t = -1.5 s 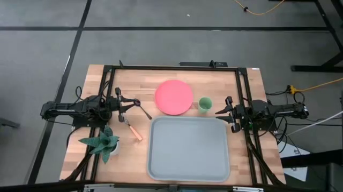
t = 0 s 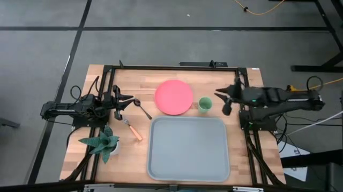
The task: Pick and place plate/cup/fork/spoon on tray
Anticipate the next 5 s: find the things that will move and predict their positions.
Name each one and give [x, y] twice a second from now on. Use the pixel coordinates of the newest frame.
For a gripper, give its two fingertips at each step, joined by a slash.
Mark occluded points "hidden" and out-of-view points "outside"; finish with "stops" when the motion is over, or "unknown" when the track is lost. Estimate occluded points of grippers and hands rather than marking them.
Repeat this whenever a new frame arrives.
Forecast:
green cup: [205, 105] [205, 105] [205, 105] [205, 105] [205, 105] [200, 105] [206, 115] [214, 127] [215, 129] stops
robot's right gripper: [215, 93]/[216, 90] [204, 97]/[203, 94] [207, 99]/[207, 96] [207, 98]/[207, 95] [204, 100]/[205, 97] [198, 91]/[198, 91] [211, 114]/[211, 114] [219, 124]/[219, 123] [216, 125]/[217, 124] [215, 124]/[216, 122] [202, 101]/[203, 99]

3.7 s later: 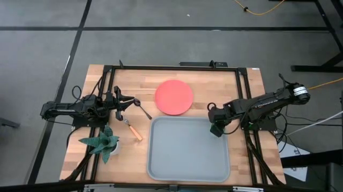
robot's left gripper: [134, 98]/[135, 101] [134, 98]/[135, 101] [134, 98]/[135, 101] [134, 98]/[135, 101] [134, 98]/[135, 101] [134, 98]/[135, 101] [134, 98]/[135, 101] [132, 90]/[133, 92] [155, 73]/[156, 75] [159, 81]/[160, 82] [157, 86]/[159, 87]
robot's right gripper: [217, 126]/[217, 124] [216, 124]/[217, 123] [213, 120]/[214, 118] [196, 86]/[198, 85] [200, 78]/[201, 77] [210, 94]/[211, 93] [209, 109]/[210, 108] [211, 113]/[211, 111] stops

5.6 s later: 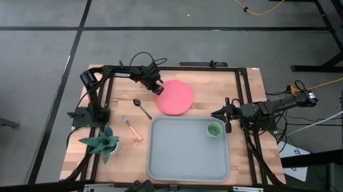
pink plate: [174, 97] [174, 101] [173, 87] [173, 119] [178, 142] [184, 148] [184, 156] [184, 156] [184, 156] [184, 156] [187, 156]
robot's left gripper: [158, 91]/[159, 92] [161, 90]/[161, 90] [158, 74]/[158, 74] [158, 101]/[158, 101] [174, 126]/[174, 126] [178, 128]/[178, 128] [180, 130]/[181, 130] [170, 140]/[170, 140] [158, 146]/[158, 146] [158, 153]/[158, 153] [165, 158]/[165, 158]

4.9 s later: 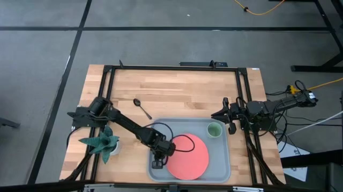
fork with orange handle: hidden hidden hidden [133, 130] [133, 127] [133, 125] [133, 123] [143, 109] [154, 104] stops
dark metal spoon: [142, 108] [142, 108] [142, 108] [142, 108] [142, 108] [142, 108] [142, 108] [146, 104] hidden [151, 98] [160, 94]
robot's left gripper: [164, 158]/[164, 158] [158, 143]/[158, 143] [141, 105]/[141, 105] [130, 119]/[130, 119] [125, 127]/[125, 127] [128, 125]/[128, 125] [131, 120]/[131, 120] [139, 109]/[139, 109] [152, 102]/[152, 102] [137, 106]/[137, 106] [139, 101]/[139, 101]
robot's right gripper: [211, 117]/[211, 116] [212, 120]/[212, 118] [213, 125]/[213, 123] stops

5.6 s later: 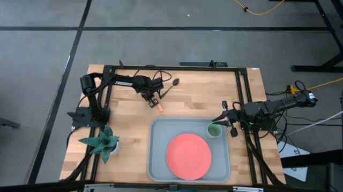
dark metal spoon: [170, 88] [170, 88] [170, 88] hidden hidden hidden hidden hidden [178, 93] stops
robot's left gripper: [149, 98]/[149, 98] [162, 87]/[162, 87] [167, 88]/[167, 88] [167, 89]/[167, 89] [172, 99]/[172, 99] [172, 100]/[172, 100] [175, 103]/[175, 103] [181, 104]/[181, 104] [174, 100]/[174, 100] [147, 85]/[147, 85] [136, 87]/[136, 87]
robot's right gripper: [213, 123]/[212, 121] [213, 123]/[212, 121] [213, 123]/[212, 122] [213, 123]/[212, 122] [213, 124]/[212, 122] [213, 124]/[212, 122] [213, 124]/[212, 122] [213, 124]/[212, 123] [213, 122]/[213, 120] [233, 87]/[234, 85] [212, 69]/[213, 67]

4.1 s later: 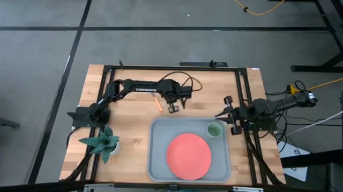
robot's left gripper: [169, 99]/[169, 99] [140, 83]/[140, 83] [137, 88]/[137, 88] [137, 97]/[137, 97] [141, 102]/[141, 102] stops
robot's right gripper: [215, 119]/[215, 117] [238, 84]/[239, 82] [197, 60]/[199, 58] [176, 87]/[177, 86] [174, 91]/[175, 90] [171, 87]/[172, 86] [166, 93]/[167, 92] [168, 97]/[169, 95] [170, 94]/[173, 91] [174, 94]/[177, 91] [176, 97]/[179, 94]

